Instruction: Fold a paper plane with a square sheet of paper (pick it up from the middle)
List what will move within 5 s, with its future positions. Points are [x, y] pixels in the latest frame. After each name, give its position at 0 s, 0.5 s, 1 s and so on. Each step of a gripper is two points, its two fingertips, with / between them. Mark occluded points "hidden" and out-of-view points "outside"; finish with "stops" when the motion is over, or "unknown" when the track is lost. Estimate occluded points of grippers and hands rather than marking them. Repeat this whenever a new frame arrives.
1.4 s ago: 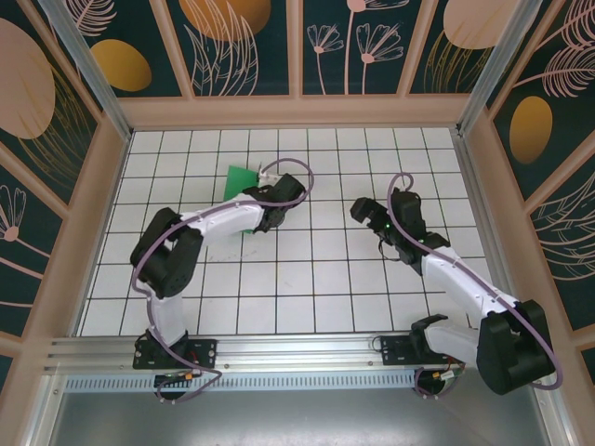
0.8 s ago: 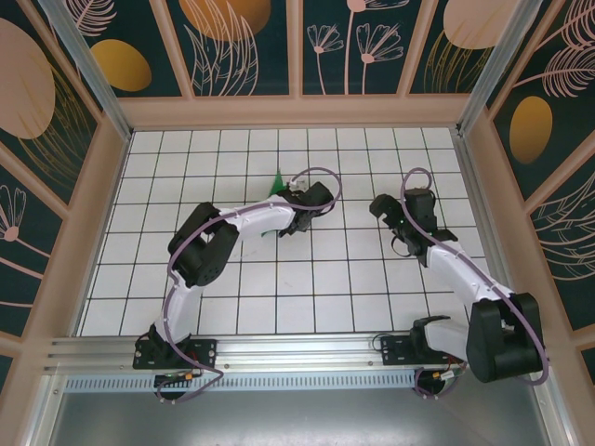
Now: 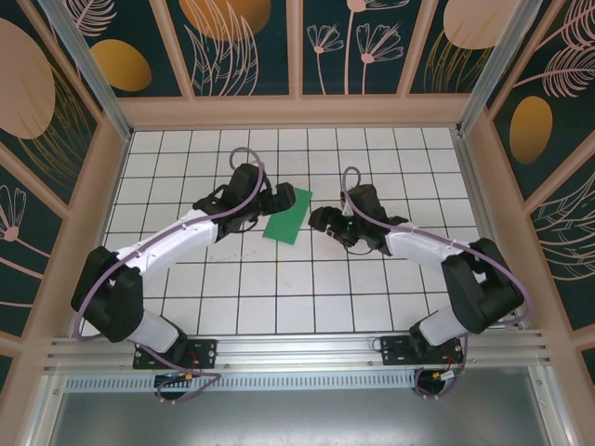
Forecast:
green folded paper sheet: [287, 215] [286, 217] [285, 220] [284, 223] [288, 232] [291, 240] [290, 240] [292, 240] [303, 240] [309, 243] [308, 242]
robot's left gripper: [261, 201]/[290, 194] [277, 207]/[286, 204] [276, 212]/[282, 210] [272, 224]/[277, 221] [277, 241]/[281, 237] [277, 241]/[281, 237] [277, 241]/[281, 237] [277, 242]/[282, 238] [294, 229]/[299, 227] [295, 237]/[299, 236] [296, 240]/[299, 239]
robot's right gripper: [311, 222]/[328, 232] [307, 225]/[319, 233] [307, 228]/[319, 235] [309, 233]/[321, 240] [302, 253]/[314, 260] [297, 263]/[309, 270] [291, 260]/[302, 267] [299, 261]/[300, 261] [319, 261]/[319, 262] stops

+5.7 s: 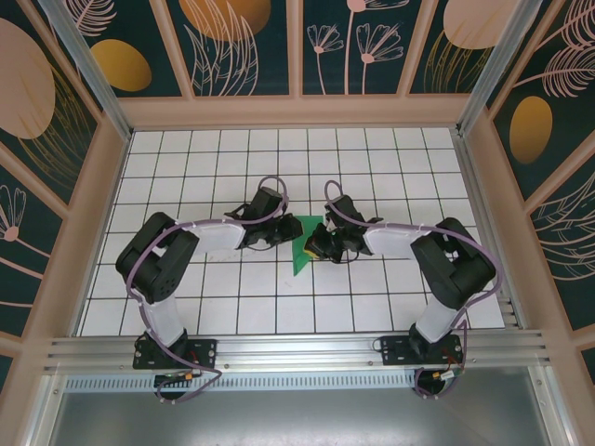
robot's left gripper: [298, 233]/[301, 231] [298, 229]/[301, 228] [298, 231]/[299, 230] [298, 231]/[300, 230] [298, 231]/[300, 230] [299, 231]/[300, 230] [298, 231]/[300, 230] [283, 216]/[288, 214] [283, 233]/[285, 232] [299, 248]/[299, 248] [297, 248]/[298, 248]

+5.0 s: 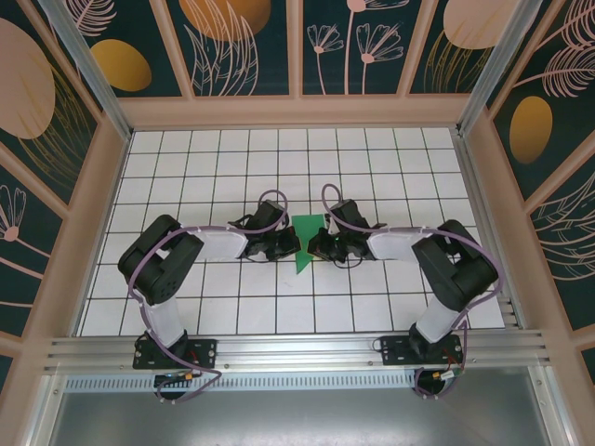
robot's right gripper: [309, 251]/[310, 252] [313, 253]/[315, 253] [319, 240]/[320, 241] [325, 236]/[326, 236] [308, 257]/[308, 257] [303, 265]/[303, 266] [300, 268]/[300, 269] [301, 265]/[302, 265] [314, 242]/[314, 242] stops

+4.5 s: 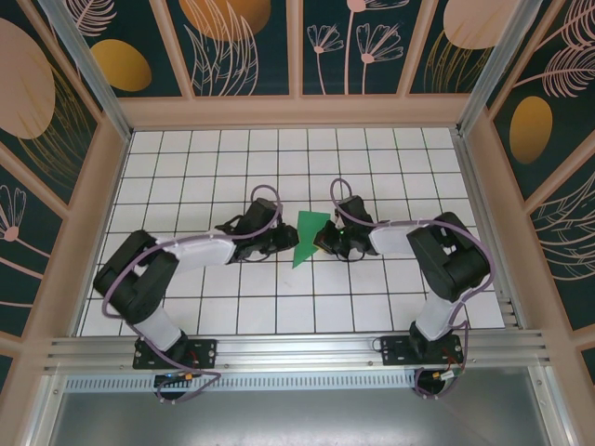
robot's left gripper: [290, 241]/[297, 239] [302, 255]/[305, 254] [300, 254]/[301, 254] [298, 255]/[298, 255] [298, 255]/[298, 255] [298, 255]/[299, 254] [299, 254]/[300, 253] [306, 248]/[307, 247] [306, 250]/[307, 250] [302, 251]/[302, 250] [291, 254]/[291, 253]
robot's right gripper: [316, 243]/[316, 244] [317, 243]/[317, 244] [317, 243]/[317, 244] [317, 243]/[318, 244] [306, 247]/[306, 248] [330, 242]/[330, 242] [319, 241]/[320, 241] [317, 247]/[317, 248] stops

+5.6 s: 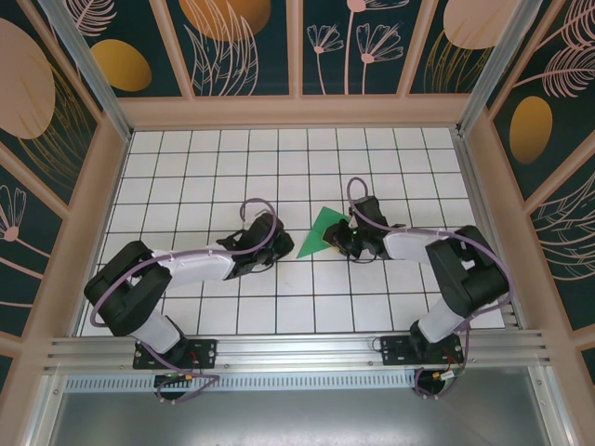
robot's left gripper: [287, 243]/[289, 242] [314, 234]/[316, 233] [308, 234]/[309, 233] [309, 234]/[310, 234] [309, 235]/[310, 234] [300, 232]/[310, 230] [294, 227]/[310, 232] [298, 230]/[314, 241] [301, 233]/[312, 244] [308, 242]/[309, 243] [311, 250]/[311, 250]
robot's right gripper: [325, 239]/[330, 243] [337, 232]/[344, 239] [336, 239]/[343, 245] [333, 238]/[339, 244] [333, 237]/[336, 240] [333, 235]/[334, 236] [330, 228]/[330, 229] [328, 223]/[328, 224] [327, 224]/[327, 225] [325, 223]/[331, 231] [327, 231]/[336, 238]

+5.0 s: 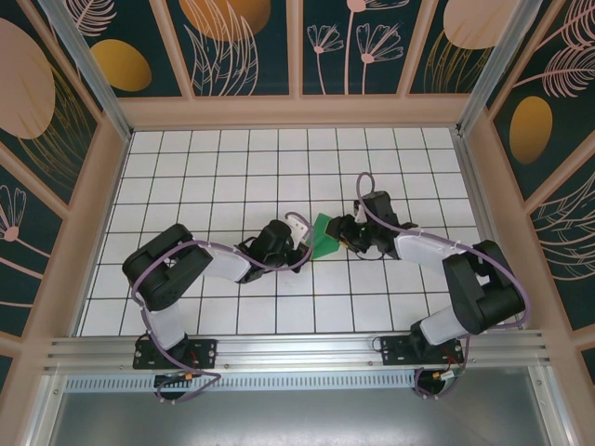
robot's right gripper: [327, 231]/[336, 238] [322, 237]/[331, 241] [322, 241]/[330, 245] [321, 239]/[330, 244] [318, 236]/[329, 242] [315, 234]/[327, 240] [311, 231]/[326, 239] [310, 231]/[326, 239] [310, 231]/[325, 238] [312, 233]/[326, 239] [314, 234]/[326, 240]

